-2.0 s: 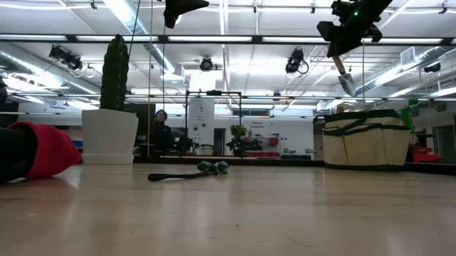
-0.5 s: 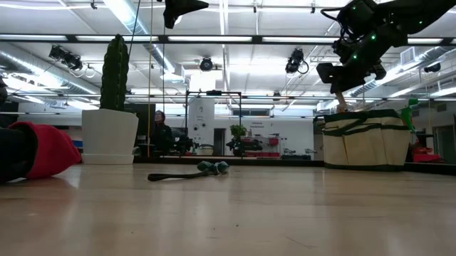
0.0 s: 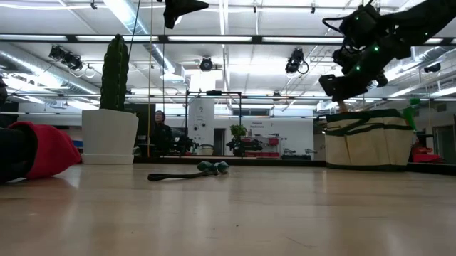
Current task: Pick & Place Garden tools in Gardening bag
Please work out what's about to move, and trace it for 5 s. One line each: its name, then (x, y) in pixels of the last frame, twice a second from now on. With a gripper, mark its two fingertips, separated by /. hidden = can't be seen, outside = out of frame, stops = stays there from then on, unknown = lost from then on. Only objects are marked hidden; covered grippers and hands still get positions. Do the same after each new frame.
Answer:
robot's left gripper: (208, 5)/outside (208, 5)/outside (208, 5)/outside (208, 5)/outside (208, 5)/outside (208, 5)/outside (208, 5)/outside (209, 5)/outside (209, 2)/outside (197, 23)/(189, 14) (202, 43)/(189, 41)
robot's right gripper: (332, 100)/(337, 99) (330, 99)/(335, 99) (327, 101)/(333, 100) (320, 96)/(334, 96) (311, 79)/(325, 79) (298, 71)/(308, 76) (289, 56)/(294, 66) (283, 28)/(284, 43) (282, 24)/(283, 42) (282, 16)/(282, 35) (282, 15)/(282, 34)

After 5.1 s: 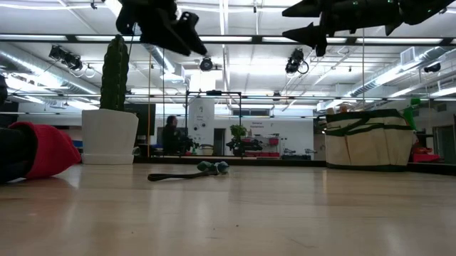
robot's left gripper: (204, 52)/(189, 53) (210, 87)/(188, 95) (212, 89)/(190, 98) (208, 79)/(188, 85) (203, 78)/(180, 81) (203, 109)/(177, 114) (214, 110)/(188, 119) (220, 131)/(193, 140) (214, 152)/(187, 158) (211, 165)/(184, 171) (208, 166)/(188, 170)
robot's right gripper: (282, 14)/(282, 34) (282, 14)/(282, 34) (282, 14)/(282, 34) (282, 14)/(282, 34) (282, 14)/(282, 34) (282, 14)/(282, 34) (281, 17)/(283, 36) (281, 19)/(283, 38) (281, 21)/(283, 41) stops

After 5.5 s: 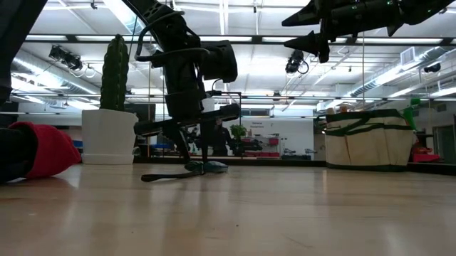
pruning shears with wrist strap: (205, 168) (206, 168) (206, 165) (205, 157) (207, 156) (212, 162) (217, 169) stops
robot's left gripper: (204, 167)/(192, 169) (202, 167)/(194, 169) (201, 168)/(195, 169) (199, 167)/(193, 169) (206, 135)/(200, 136) (208, 122)/(202, 123) (203, 121)/(201, 121) (207, 118)/(198, 119) (216, 118)/(192, 118) (225, 117)/(196, 118) (222, 143)/(193, 148)
robot's right gripper: (282, 24)/(284, 43) (282, 24)/(284, 43) (282, 24)/(284, 43) (282, 24)/(284, 43) (281, 19)/(283, 39) (281, 15)/(283, 35) (282, 14)/(282, 34) (282, 12)/(282, 33) (302, 4)/(300, 25) (307, 0)/(305, 22) outside/(305, 21)

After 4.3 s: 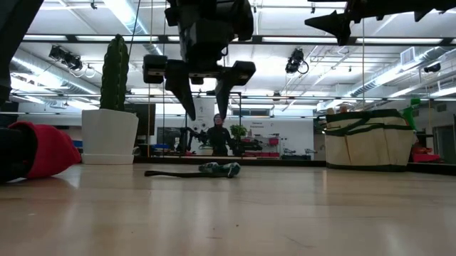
pruning shears with wrist strap: (218, 170) (218, 170) (218, 170) (218, 170) (218, 170) (212, 170) (207, 170) (207, 169) (210, 161) (211, 150) (205, 118)
robot's left gripper: (222, 117)/(193, 118) (213, 135)/(183, 136) (222, 144)/(193, 148) (217, 157)/(187, 161) (219, 170)/(190, 174) (211, 174)/(190, 176) (201, 176)/(191, 176) (199, 176)/(191, 177) (207, 163)/(200, 163) (203, 157)/(197, 157) (201, 123)/(195, 123)

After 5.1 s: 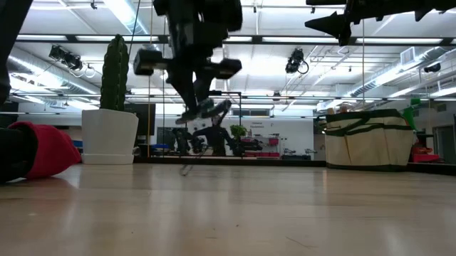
pruning shears with wrist strap: (204, 111) (194, 70) (181, 44) (187, 32) (212, 16) (232, 3) (234, 1) (234, 1) hidden hidden hidden
robot's left gripper: (201, 114)/(196, 114) (194, 70)/(188, 70) (181, 37)/(177, 36) (197, 23)/(194, 22) (231, 1)/outside outside outside outside outside outside outside
robot's right gripper: (306, 3)/(305, 24) (306, 2)/(305, 23) (306, 3)/(305, 24) (306, 3)/(305, 24) (306, 1)/(305, 21) outside/(306, 16) outside/(307, 11) outside outside outside outside

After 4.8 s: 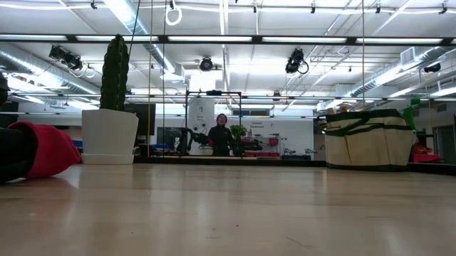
pruning shears with wrist strap: hidden hidden hidden hidden hidden (237, 0) (237, 0) (237, 0) (237, 0) (239, 0) (247, 1)

